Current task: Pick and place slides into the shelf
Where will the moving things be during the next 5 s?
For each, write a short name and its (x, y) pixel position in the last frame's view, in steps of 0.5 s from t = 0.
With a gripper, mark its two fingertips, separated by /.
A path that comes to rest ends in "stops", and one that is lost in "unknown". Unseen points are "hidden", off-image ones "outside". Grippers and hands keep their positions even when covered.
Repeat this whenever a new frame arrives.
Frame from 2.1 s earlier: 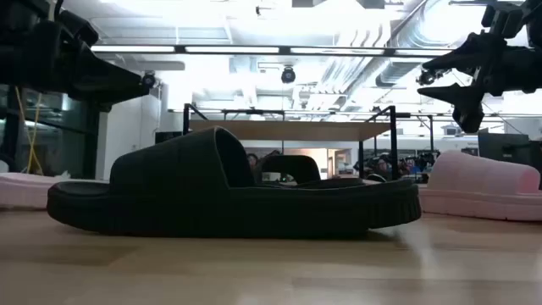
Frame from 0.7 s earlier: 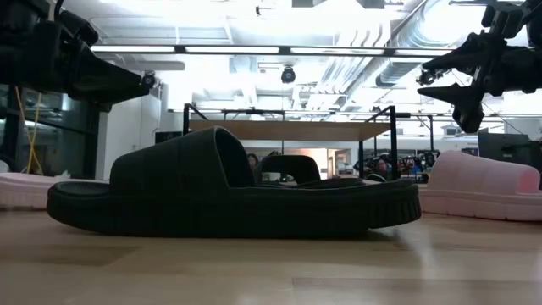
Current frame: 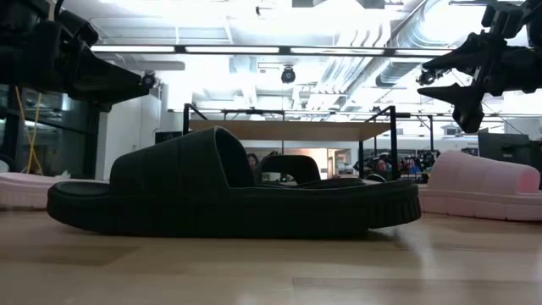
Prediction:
robot's left gripper: (149, 84)/(141, 74) (149, 84)/(141, 74) (150, 83)/(145, 79) (150, 83)/(145, 79) (150, 84)/(144, 78) (150, 82)/(145, 73) (151, 73)/(146, 61) (149, 56)/(143, 39) (147, 33)/(140, 10) (162, 19)/outside (170, 11)/outside
robot's right gripper: (421, 69)/(417, 91) (421, 69)/(417, 91) (421, 69)/(417, 91) (425, 75)/(418, 94) (422, 80)/(416, 97) (416, 54)/(411, 67) (417, 46)/(412, 60) (418, 37)/(413, 52) (427, 15)/(419, 33) (428, 9)/(420, 27) (407, 7)/(400, 23)

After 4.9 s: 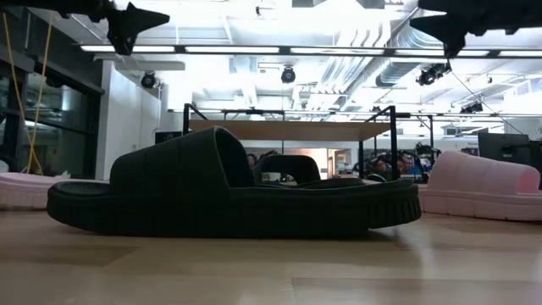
robot's right gripper: (413, 7)/(406, 24) outside/(377, 9) (361, 4)/(358, 5) (346, 8)/(342, 7) (340, 19)/(333, 19) (299, 67)/(293, 58) (295, 107)/(284, 94) (283, 127)/(273, 112) (276, 140)/(267, 123) (256, 148)/(248, 129) (247, 141)/(241, 124)

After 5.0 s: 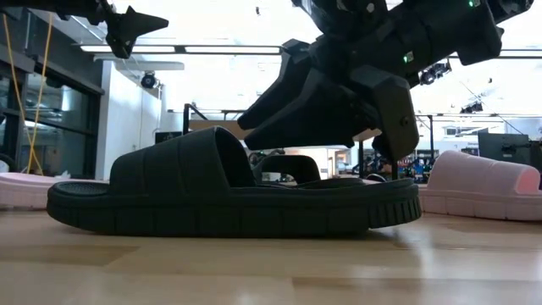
black slide sandal: (233, 191) (233, 192) (234, 193) (235, 186) (239, 139) (268, 88) (281, 84) (300, 82) (318, 81) (336, 80) (333, 75)
robot's right gripper: (247, 141)/(241, 125) (222, 164)/(217, 144) (192, 180)/(193, 160) (191, 168)/(191, 167) (195, 124)/(196, 124) (234, 84)/(234, 84) (259, 81)/(259, 81) (296, 80)/(296, 80) (321, 83)/(321, 83) (331, 76)/(331, 76) (325, 66)/(325, 66)

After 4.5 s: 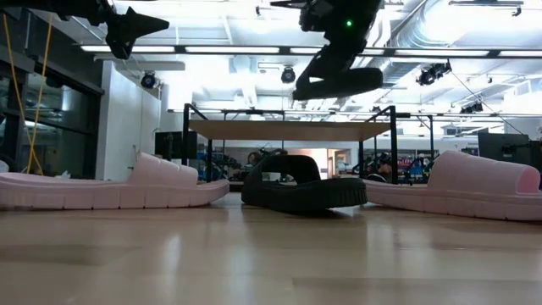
black slide sandal: (336, 80) (333, 75) (330, 71) (327, 66) (341, 71) (355, 77) (356, 87) (354, 94) (355, 102) stops
robot's left gripper: (169, 17)/outside (169, 18)/outside (168, 21)/outside (167, 27)/(160, 3) (167, 27)/(161, 3) (169, 28)/(165, 5) stops
robot's right gripper: (331, 76)/(331, 76) (325, 66)/(325, 66) (317, 77)/(317, 77) (322, 71)/(322, 71) (351, 53)/(351, 53) (359, 75)/(359, 75) (356, 87)/(356, 87) (350, 101)/(350, 101) (351, 102)/(351, 102) (355, 105)/(355, 105) (356, 107)/(356, 107)

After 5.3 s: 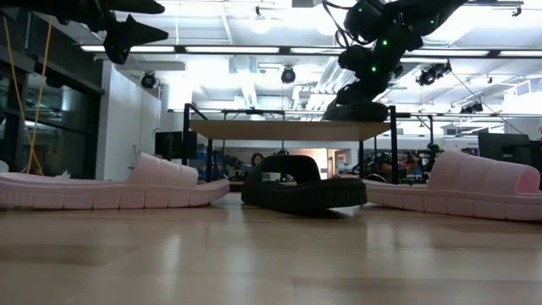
robot's left gripper: (168, 28)/(165, 5) (168, 28)/(165, 4) (168, 28)/(165, 4) (168, 28)/(165, 4) (168, 28)/(165, 4) (168, 27)/(164, 4) (168, 27)/(164, 4) (169, 24)/(165, 0) (168, 19)/outside stops
robot's right gripper: (356, 107)/(356, 107) (358, 112)/(362, 109) (353, 115)/(360, 110) (348, 113)/(357, 109) (344, 100)/(354, 97) (325, 88)/(331, 91) (329, 64)/(327, 73) (316, 116)/(312, 109) (304, 147)/(302, 135) stops

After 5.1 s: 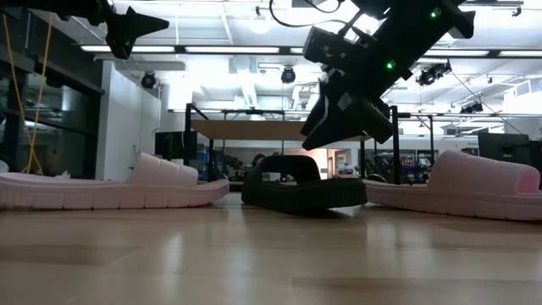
black slide sandal: (302, 186) (302, 186) (302, 186) (302, 183) (302, 179) (292, 147) (296, 138) (300, 88) (311, 69) (307, 85) (306, 90)
robot's right gripper: (304, 147)/(302, 135) (304, 169)/(301, 155) (291, 171)/(292, 157) (291, 167)/(291, 163) (290, 166)/(290, 166) (286, 139)/(286, 139) (289, 131)/(289, 131) (297, 88)/(297, 88) (310, 69)/(310, 69) (309, 82)/(309, 82) (311, 89)/(311, 89)

